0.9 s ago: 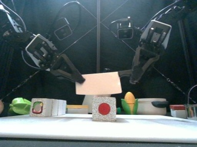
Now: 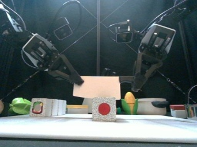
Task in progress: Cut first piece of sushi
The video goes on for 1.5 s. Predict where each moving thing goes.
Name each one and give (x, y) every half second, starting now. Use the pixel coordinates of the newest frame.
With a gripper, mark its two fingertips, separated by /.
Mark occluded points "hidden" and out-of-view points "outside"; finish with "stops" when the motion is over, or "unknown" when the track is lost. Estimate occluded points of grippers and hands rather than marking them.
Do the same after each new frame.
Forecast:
toy cleaver with black handle: (100, 87) (104, 98) (105, 105) (104, 105)
left gripper: (82, 83)/(81, 83) (85, 95)/(84, 94) (85, 102)/(84, 100) (85, 102)/(84, 101)
right gripper: (137, 91)/(134, 90) (141, 101)/(138, 100) (142, 107)/(139, 106) (141, 107)/(138, 106)

